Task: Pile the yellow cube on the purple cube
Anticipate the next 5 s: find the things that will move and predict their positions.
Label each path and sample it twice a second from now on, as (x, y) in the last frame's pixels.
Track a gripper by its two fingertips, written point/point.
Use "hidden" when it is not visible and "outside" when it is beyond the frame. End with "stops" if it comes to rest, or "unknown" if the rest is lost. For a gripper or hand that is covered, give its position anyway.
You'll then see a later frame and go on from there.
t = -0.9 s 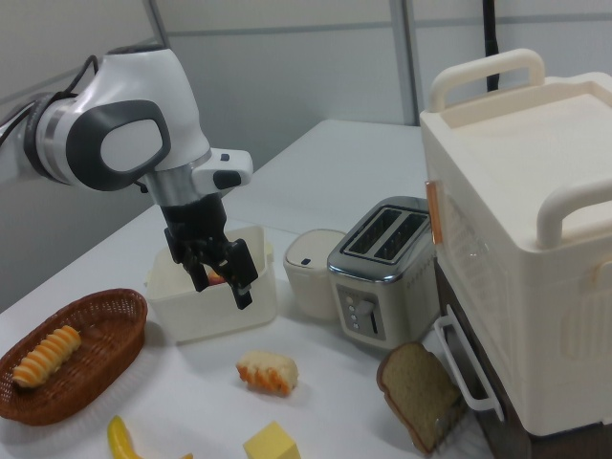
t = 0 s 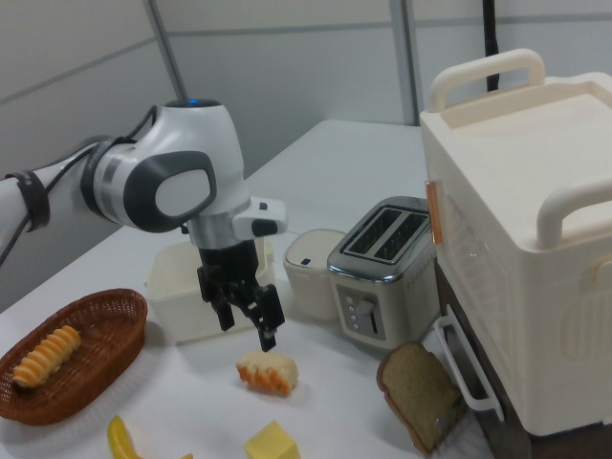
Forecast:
yellow cube: (273, 449) (273, 449) (276, 437) (281, 418) (285, 402) hidden hidden hidden hidden hidden hidden
gripper: (268, 348)/(231, 329) (281, 407)/(244, 383) outside/(244, 439) outside/(256, 450) (297, 413)/(269, 398) outside outside outside outside outside/(312, 433) (271, 330)/(225, 312)

